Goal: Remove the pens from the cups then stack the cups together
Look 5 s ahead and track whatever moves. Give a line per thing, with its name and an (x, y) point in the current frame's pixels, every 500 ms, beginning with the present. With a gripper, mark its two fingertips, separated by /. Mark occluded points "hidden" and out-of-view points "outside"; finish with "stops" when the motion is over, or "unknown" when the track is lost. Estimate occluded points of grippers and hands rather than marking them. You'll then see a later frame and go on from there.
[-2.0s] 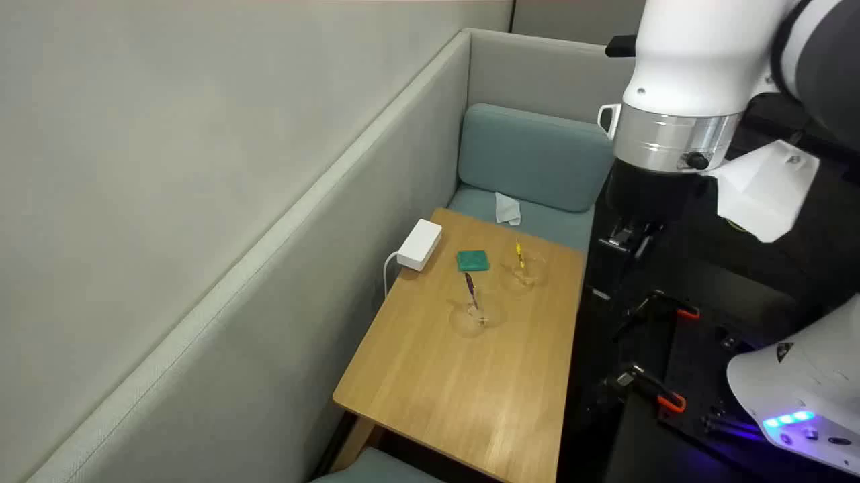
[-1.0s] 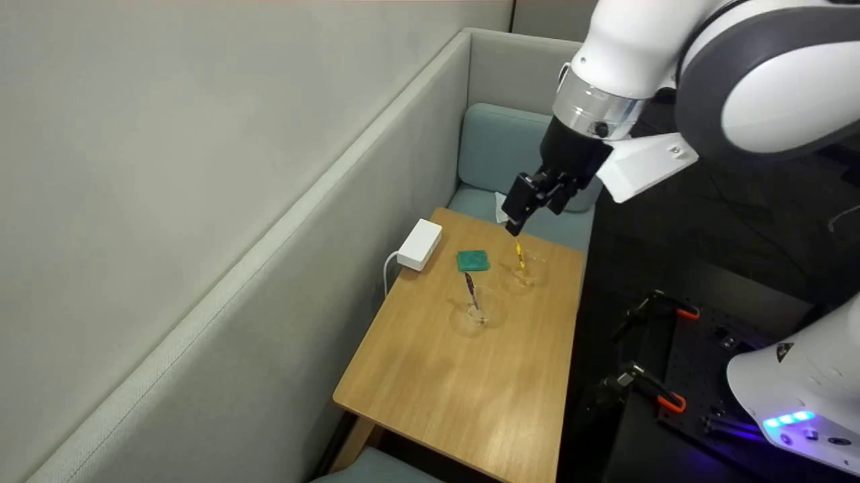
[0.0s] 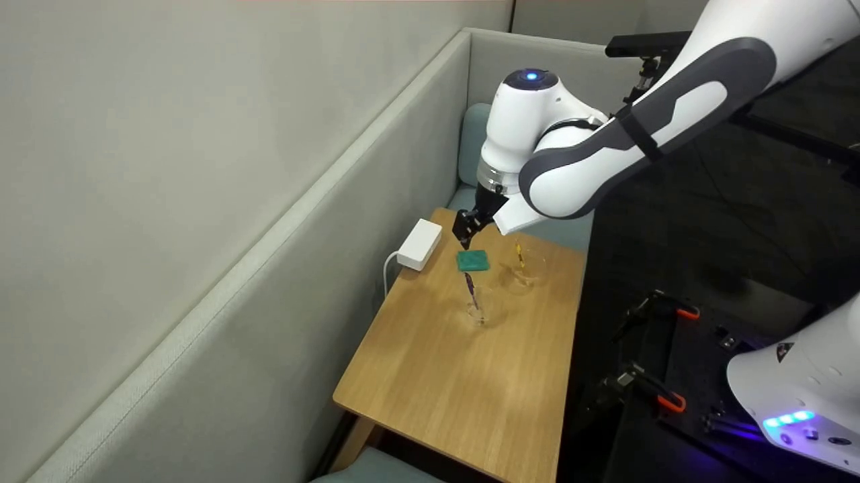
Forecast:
black and clear pen: (474, 298) (474, 298) (474, 298) (474, 298) (474, 298) (474, 297) (471, 297) (467, 305) (464, 314) (459, 329) (460, 355)
gripper: (498, 232)/(465, 245) (498, 239)/(466, 253) (492, 259)/(462, 273) (485, 269)/(456, 283) (477, 274)/(457, 285) (469, 278)/(464, 280) (464, 273)/(459, 276) (474, 250)/(468, 252) (461, 265)/(456, 267) (447, 303)/(442, 306) (443, 330)/(438, 334)

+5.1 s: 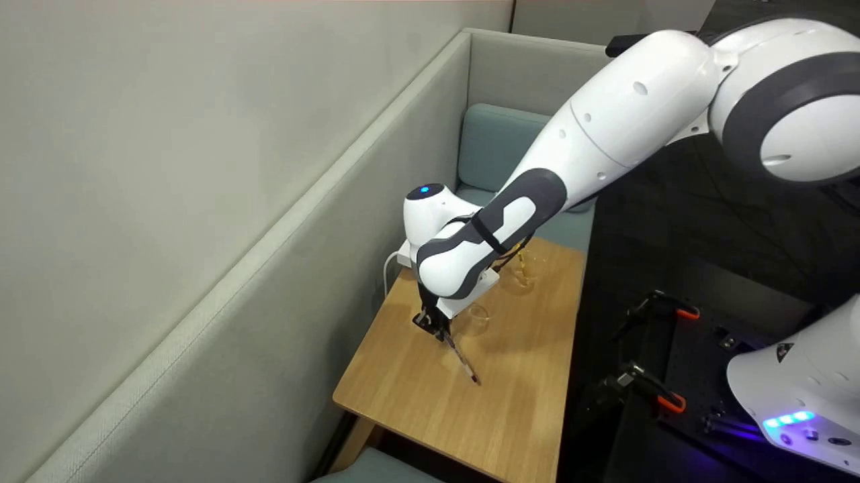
gripper: (444, 334)/(439, 338) (449, 338)/(437, 351) (451, 313)/(423, 336) (483, 266)/(450, 282) (524, 227)/(489, 236) (541, 212)/(508, 221) (538, 213)/(506, 222) (541, 221)/(513, 231) (538, 232)/(510, 243) (533, 234)/(506, 245) (529, 237)/(504, 247)

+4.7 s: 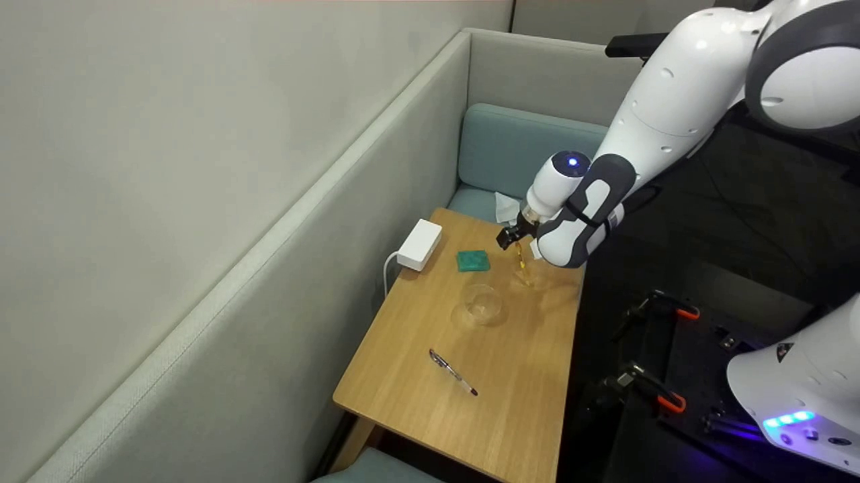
yellow pen: (523, 263) (523, 263) (528, 260) (534, 257) (521, 236) (503, 216) (480, 215) (460, 219) (444, 224) (441, 229) (436, 228)
gripper: (531, 235)/(504, 246) (524, 239)/(506, 247) (519, 241)/(514, 243) (527, 235)/(523, 237) (527, 207)/(522, 208) (506, 188)/(501, 188) (490, 190)/(485, 189) (469, 196)/(464, 195) (456, 204)/(451, 202) (453, 213)/(449, 210) (446, 216)/(442, 213)

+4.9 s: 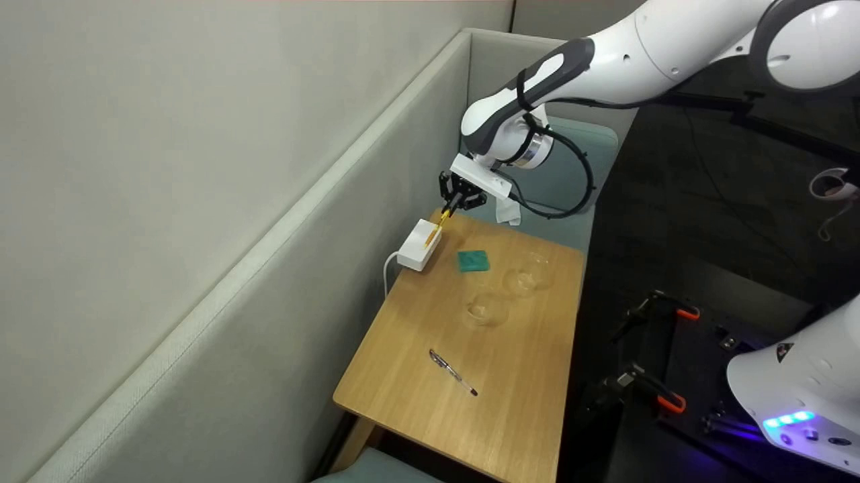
yellow pen: (438, 227) (429, 231) (424, 235) (418, 238) stops
gripper: (449, 214)/(444, 212) (438, 220)/(434, 218) (434, 225)/(430, 223) (434, 228)/(427, 224) (444, 227)/(422, 214) (472, 222)/(440, 211) (529, 239)/(495, 243) (541, 240)/(507, 248) (543, 246)/(511, 252) (536, 251)/(505, 256) (530, 261)/(502, 267)

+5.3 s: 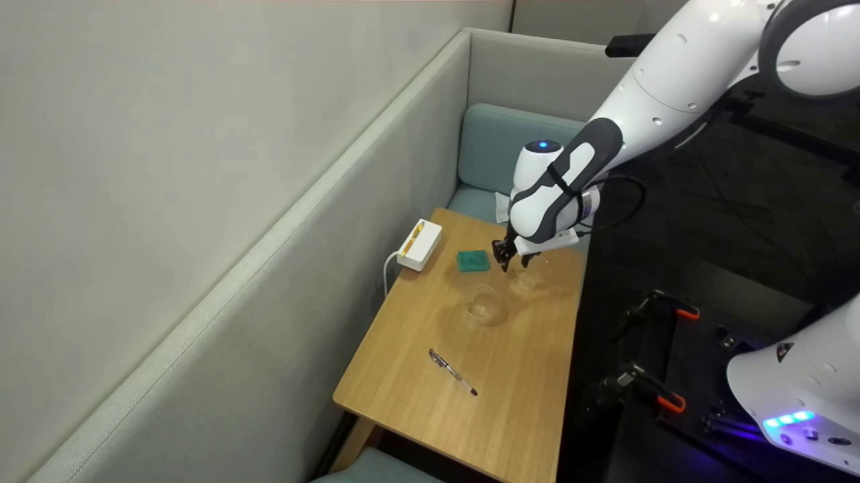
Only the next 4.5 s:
clear plastic cup: (532, 268) (527, 268) (520, 263) (524, 249) (509, 260) (498, 273) (491, 289) (483, 305) stops
gripper: (523, 265)/(504, 269) (512, 265)/(510, 266) (506, 259)/(504, 260) (507, 250)/(505, 251) (492, 255)/(491, 256) (482, 268)/(480, 269) (478, 280)/(476, 281) (483, 286)/(472, 293) (492, 265)/(465, 283) (502, 242)/(473, 263)

